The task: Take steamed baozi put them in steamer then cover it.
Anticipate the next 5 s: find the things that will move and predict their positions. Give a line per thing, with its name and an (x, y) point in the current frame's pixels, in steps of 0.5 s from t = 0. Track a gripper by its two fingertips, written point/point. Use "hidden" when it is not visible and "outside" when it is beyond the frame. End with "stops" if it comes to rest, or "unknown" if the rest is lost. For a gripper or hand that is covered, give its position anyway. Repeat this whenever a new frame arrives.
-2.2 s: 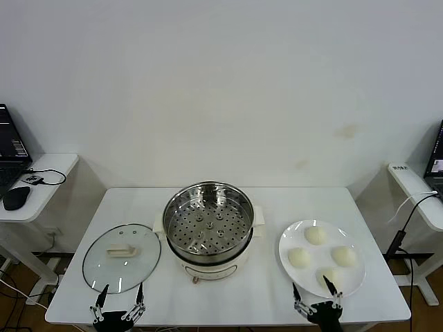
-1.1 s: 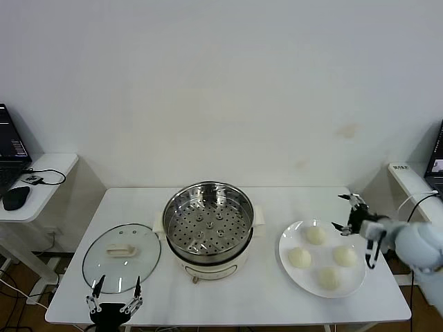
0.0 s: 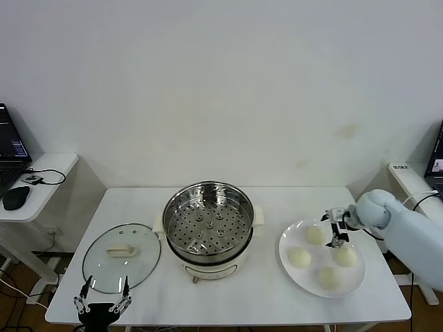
white baozi: (316, 235) (316, 235) (313, 234) (316, 232) (309, 196) (245, 177) (210, 195) (207, 201) stops
robot's left gripper: (90, 276)/(125, 276) (90, 277)/(124, 276) (88, 278)/(123, 278) (88, 277)/(123, 277) (90, 273)/(125, 273) (86, 268)/(121, 268) (83, 267)/(119, 266) (81, 266)/(118, 264) (79, 263)/(116, 261) (82, 258)/(118, 257) (85, 256)/(121, 257)
robot's right gripper: (318, 225)/(322, 248) (312, 223)/(315, 244) (314, 228)/(316, 244) (319, 222)/(322, 238) (289, 176)/(293, 193) (219, 177)/(229, 193) (200, 195)/(216, 205) (200, 201)/(216, 208) (201, 187)/(224, 200) (257, 180)/(273, 204) (300, 221)/(311, 248)

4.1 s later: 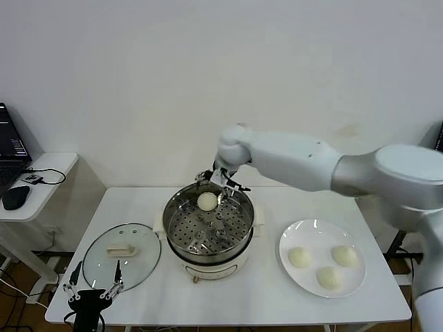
white baozi: (299, 257) (299, 257) (299, 257) (299, 257) (299, 257) (299, 257) (301, 241) (283, 212) (241, 194) (204, 210) (187, 221)
robot's left gripper: (80, 262)/(117, 261) (82, 256)/(119, 256) (85, 257)/(121, 257) (83, 259)/(119, 259) (81, 260)/(117, 260) (80, 261)/(116, 260) (80, 258)/(116, 257) (79, 255)/(116, 255) (73, 254)/(110, 253) (68, 253)/(106, 251) (66, 253)/(104, 250)
robot's right gripper: (207, 181)/(228, 197) (271, 187)/(285, 211) (303, 227)/(314, 254) (309, 245)/(318, 272) (302, 247)/(310, 271) (299, 250)/(305, 269) (303, 239)/(308, 256) (282, 188)/(286, 207) (219, 186)/(222, 205) (196, 207)/(197, 225) (189, 208)/(191, 232)

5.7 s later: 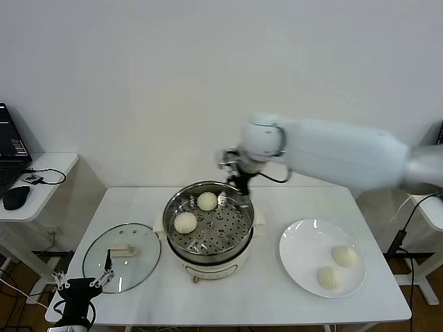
white baozi: (330, 278) (330, 278) (330, 278) (330, 278) (330, 278) (332, 264) (311, 203) (249, 209) (208, 222) (207, 237) (207, 239)
robot's left gripper: (70, 251)/(107, 250) (76, 253)/(113, 253) (78, 258)/(114, 257) (74, 259)/(111, 257) (75, 259)/(111, 257) (76, 256)/(113, 255) (74, 255)/(111, 254) (68, 256)/(105, 254) (63, 255)/(102, 252) (62, 256)/(101, 253) (66, 253)/(104, 250)
robot's right gripper: (246, 188)/(254, 214) (309, 224)/(319, 251) (332, 257)/(344, 285) (328, 267)/(339, 294) (327, 270)/(335, 292) (329, 254)/(335, 273) (304, 192)/(308, 210) (228, 188)/(238, 205) (201, 221)/(217, 233) (199, 237)/(218, 245) (205, 215)/(230, 229)

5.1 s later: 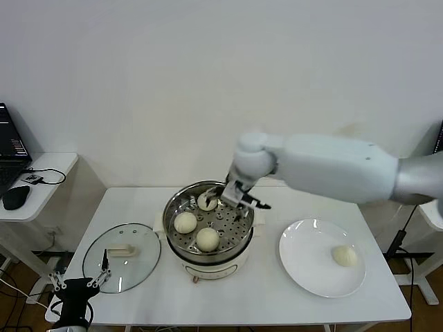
white baozi: (344, 256) (344, 256) (344, 256) (344, 256) (344, 255) (326, 241) (297, 219) (268, 198) (250, 194) (241, 203) (231, 212)
robot's left gripper: (65, 252)/(104, 249) (72, 247)/(109, 246) (73, 250)/(110, 249) (72, 251)/(109, 251) (72, 252)/(109, 251) (72, 251)/(110, 251) (73, 247)/(110, 247) (72, 243)/(110, 242) (66, 243)/(105, 241) stops
robot's right gripper: (212, 206)/(236, 222) (287, 197)/(302, 221) (335, 228)/(346, 253) (348, 242)/(357, 268) (345, 246)/(352, 269) (344, 246)/(348, 261) (335, 221)/(338, 234) (281, 182)/(284, 196) (236, 195)/(238, 209) (232, 206)/(233, 220) (233, 194)/(234, 219)

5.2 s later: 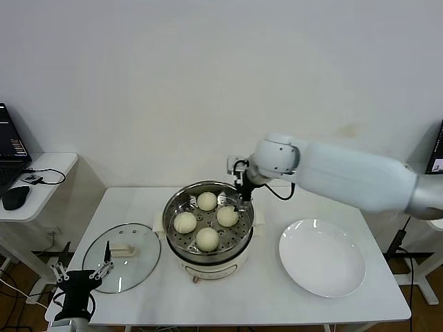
glass lid with cream handle: (122, 258) (122, 258) (122, 258) (122, 258) (122, 258) (122, 258) (122, 258) (120, 257) (117, 257) (110, 253) (98, 238)
robot's left gripper: (68, 242)/(106, 241) (72, 246)/(109, 244) (75, 250)/(112, 249) (73, 245)/(101, 258) (93, 247)/(102, 266) (106, 241)/(110, 258) (112, 231)/(115, 248) (115, 228)/(119, 242) (116, 235)/(117, 239) (108, 231)/(109, 232) (84, 214)/(85, 216)
robot's right gripper: (235, 187)/(235, 212) (248, 173)/(235, 198) (284, 165)/(259, 181) (347, 211)/(317, 215) (395, 242)/(361, 239) (427, 263)/(389, 255) (440, 274)/(400, 264) (440, 278)/(400, 268) (437, 277)/(398, 268) (427, 273)/(388, 266) (413, 270)/(375, 264)

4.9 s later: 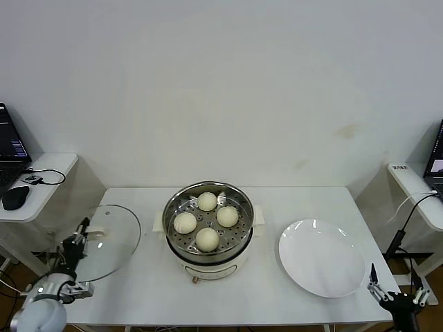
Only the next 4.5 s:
glass lid with cream handle: (96, 243) (109, 216) (152, 214) (184, 212) (208, 216) stops
robot's left gripper: (89, 219)/(90, 221) (93, 190)/(94, 192) (142, 186)/(143, 188) (178, 181)/(178, 183) (202, 187)/(203, 189) (204, 190)/(205, 192) (205, 189)/(205, 191) (200, 186)/(203, 198) (182, 198)/(196, 218) (125, 225)/(160, 234)
robot's right gripper: (415, 270)/(378, 264) (398, 270)/(362, 265) (383, 266)/(348, 263) (373, 264)/(340, 263) (374, 266)/(340, 265) (373, 269)/(340, 268) (372, 270)/(339, 269) (371, 270)/(338, 269) (370, 270)/(337, 269) (362, 270)/(329, 271)

